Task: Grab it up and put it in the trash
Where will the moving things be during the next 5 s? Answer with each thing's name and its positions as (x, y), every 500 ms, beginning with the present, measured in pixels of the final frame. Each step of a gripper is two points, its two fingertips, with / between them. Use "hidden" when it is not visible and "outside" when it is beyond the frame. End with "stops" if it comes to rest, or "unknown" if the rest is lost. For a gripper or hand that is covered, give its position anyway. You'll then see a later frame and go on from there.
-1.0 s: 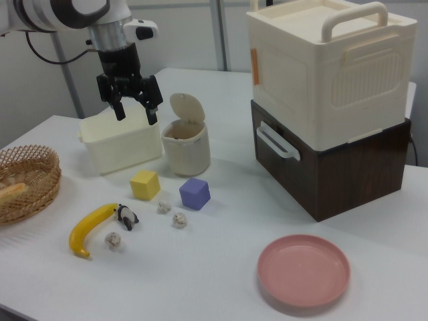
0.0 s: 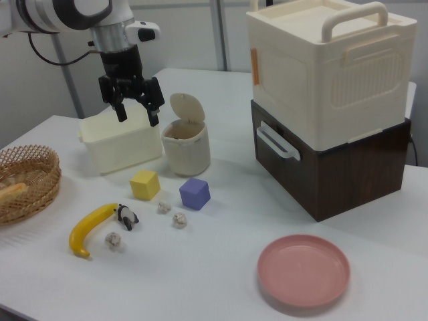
gripper: (155, 125)/(125, 121) (154, 125)/(125, 121) (154, 126)/(125, 122) (154, 126)/(125, 122) (155, 128)/(125, 124) (155, 132)/(126, 128) (166, 162)/(138, 158) (177, 192)/(151, 188) (181, 205)/(156, 200) (176, 205)/(160, 201) (171, 205)/(160, 203)

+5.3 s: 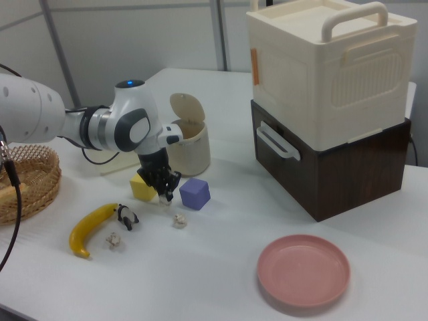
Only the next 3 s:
crumpled paper ball: (165, 201) (169, 161) (174, 133) (178, 115) hidden hidden hidden
gripper: (170, 200)/(164, 198) (175, 161)/(168, 160) (179, 119)/(172, 118) (183, 113)/(175, 112) (188, 110)/(163, 108) (176, 116)/(150, 114) (148, 125)/(120, 123)

